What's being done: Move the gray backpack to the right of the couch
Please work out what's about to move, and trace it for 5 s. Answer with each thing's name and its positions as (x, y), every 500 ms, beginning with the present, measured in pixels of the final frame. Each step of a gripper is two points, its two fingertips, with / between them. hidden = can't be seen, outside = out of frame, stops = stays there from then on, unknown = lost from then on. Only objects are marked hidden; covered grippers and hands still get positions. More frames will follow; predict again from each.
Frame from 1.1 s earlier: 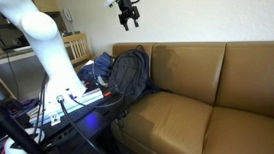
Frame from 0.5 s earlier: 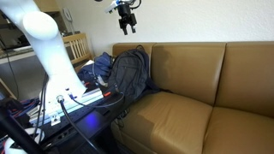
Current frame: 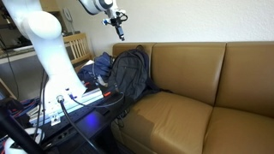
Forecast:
gray backpack: (128, 77) (128, 77) (128, 77) (128, 78) (128, 78) (128, 78) (130, 78) (137, 75) (150, 68) (166, 68) (182, 71)
gripper: (124, 40)/(121, 39) (124, 40)/(123, 38) (124, 50)/(125, 45) (129, 56)/(130, 51) (128, 56)/(129, 53) (127, 56)/(127, 55) (128, 56)/(129, 55) (140, 49)/(141, 48) (149, 38)/(149, 36) (169, 42)/(171, 41) (185, 40)/(186, 39)

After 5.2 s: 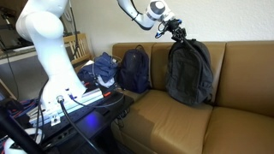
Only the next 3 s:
gray backpack: (189, 72) (177, 64) (165, 55) (170, 64) (175, 74) (178, 80) (178, 80)
gripper: (186, 44)/(187, 43) (186, 26)/(187, 26) (169, 21)/(170, 21) (170, 47)/(172, 47) (178, 53)/(179, 52) (180, 56)/(183, 54) (176, 41)/(183, 34)

